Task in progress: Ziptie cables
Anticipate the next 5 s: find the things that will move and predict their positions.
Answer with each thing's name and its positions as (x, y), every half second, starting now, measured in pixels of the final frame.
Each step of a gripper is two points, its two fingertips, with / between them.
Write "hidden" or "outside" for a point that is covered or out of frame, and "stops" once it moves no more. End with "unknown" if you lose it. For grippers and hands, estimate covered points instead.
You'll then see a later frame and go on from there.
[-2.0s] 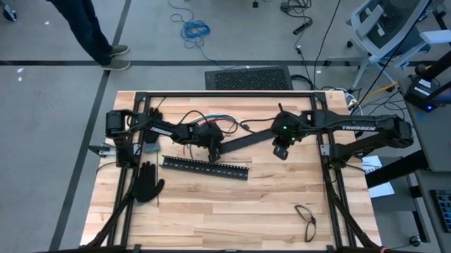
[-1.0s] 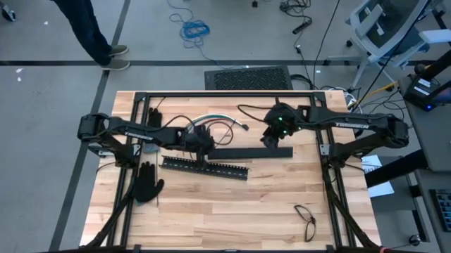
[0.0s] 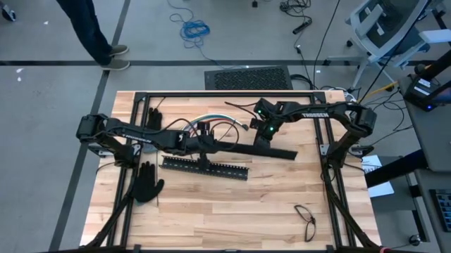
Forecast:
long black plastic duct cover: (254, 150) (249, 164) (250, 165) (252, 166) (252, 165) (255, 160) (263, 149) (262, 140) (254, 132) (248, 128) (243, 127)
robot's left gripper: (216, 142)/(216, 142) (219, 135)/(219, 135) (212, 142)/(212, 142) (208, 133)/(208, 133) (208, 132)/(208, 132) (211, 129)/(211, 129) (214, 110)/(214, 110) (207, 108)/(207, 109) (203, 111)/(204, 114) stops
robot's right gripper: (252, 151)/(253, 147) (250, 157)/(250, 155) (259, 155)/(261, 150) (252, 161)/(257, 156) (257, 163)/(261, 159) (261, 160)/(261, 160) (272, 148)/(272, 148) (267, 135)/(267, 135) (259, 126)/(259, 126) (252, 125)/(252, 125) (248, 121)/(248, 121)

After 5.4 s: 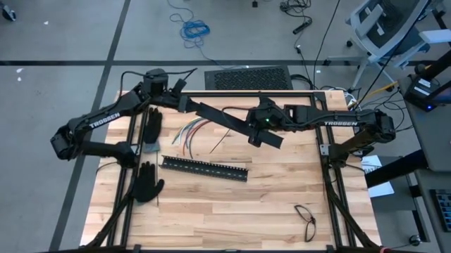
long black plastic duct cover: (240, 126) (240, 126) (240, 126) (238, 126) (231, 124) (226, 122) (228, 132) (229, 130) (229, 127) (230, 128) (233, 127)
robot's left gripper: (204, 108)/(206, 109) (210, 112)/(211, 112) (211, 114)/(211, 114) (209, 115)/(209, 115) (203, 117)/(203, 117) (205, 122)/(205, 122) (205, 126)/(205, 126) (212, 129)/(212, 129) stops
robot's right gripper: (246, 121)/(246, 121) (246, 122)/(246, 122) (246, 121)/(246, 121) (240, 124)/(242, 121) (235, 122)/(239, 113) (238, 122)/(240, 115) (239, 126)/(242, 119) (240, 136)/(242, 130) (236, 129)/(236, 117) (232, 130)/(233, 115) (226, 135)/(226, 121)

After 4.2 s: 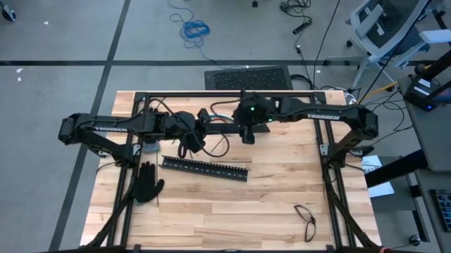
long black plastic duct cover: (229, 128) (231, 127) (234, 127) (235, 127) (235, 129) (235, 131) (235, 131) (233, 130) (233, 130) (241, 133) (258, 136)
robot's left gripper: (213, 129)/(213, 129) (213, 128)/(213, 128) (215, 127)/(215, 127) (217, 132)/(217, 132) (217, 132)/(217, 132) (217, 132)/(216, 132) (217, 131)/(216, 132) (218, 128)/(217, 130) (220, 121)/(217, 128) (218, 114)/(216, 121) (201, 93)/(203, 102)
robot's right gripper: (232, 131)/(233, 117) (229, 132)/(230, 118) (226, 135)/(226, 120) (227, 133)/(227, 119) (227, 135)/(227, 124) (227, 136)/(226, 126) (227, 136)/(226, 126) (226, 135)/(225, 127) (226, 134)/(225, 128) (227, 129)/(227, 128) (245, 130)/(245, 129)

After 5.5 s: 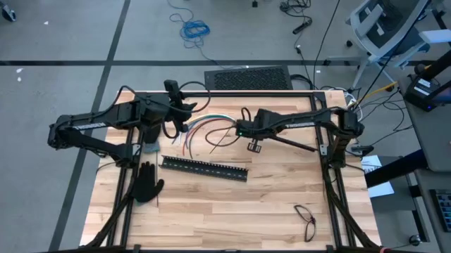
long black plastic duct cover: (278, 139) (278, 139) (273, 148) (273, 150) (273, 155) stops
robot's left gripper: (195, 94)/(197, 103) (194, 95)/(196, 104) (194, 95)/(196, 104) (192, 94)/(194, 103) (183, 116)/(184, 124) (188, 130)/(191, 136) stops
robot's right gripper: (257, 131)/(257, 130) (256, 136)/(257, 134) (252, 149)/(254, 142) (253, 157)/(254, 147) (245, 149)/(249, 141) (241, 153)/(244, 144) (241, 159)/(243, 148) (243, 162)/(244, 151) (241, 161)/(241, 148) (238, 155)/(239, 143) (238, 157)/(239, 145)

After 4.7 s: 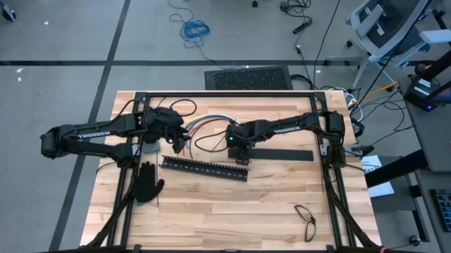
long black plastic duct cover: (271, 154) (271, 154) (271, 154) (271, 153) (271, 153) (271, 153) (271, 153) (270, 152) (269, 154) (272, 160) (274, 162)
robot's right gripper: (237, 155)/(239, 143) (238, 158)/(239, 146) (238, 159)/(239, 147) (239, 157)/(239, 148) (240, 157)/(240, 148) (240, 157)/(240, 148) (240, 157)/(240, 148) (239, 154)/(239, 145) (236, 154)/(237, 145) (239, 160)/(240, 151) (241, 163)/(243, 154)

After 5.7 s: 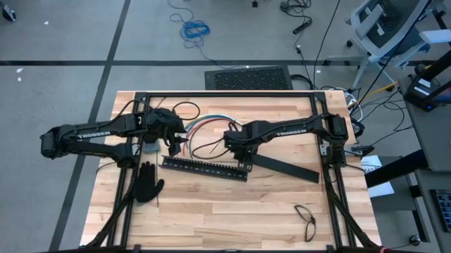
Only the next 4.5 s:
long black plastic duct cover: (278, 166) (280, 172) (281, 179) (281, 183) stops
robot's left gripper: (187, 133)/(188, 140) (187, 133)/(188, 140) (187, 133)/(188, 140) (187, 133)/(188, 140) (188, 135)/(189, 142) (188, 153)/(187, 160) (190, 163)/(188, 170) (195, 159)/(194, 166) (197, 163)/(195, 170) (203, 157)/(201, 167)
robot's right gripper: (245, 160)/(247, 151) (249, 166)/(251, 157) (248, 172)/(250, 163) (247, 177)/(249, 168) (247, 177)/(249, 168) (247, 176)/(249, 167) stops

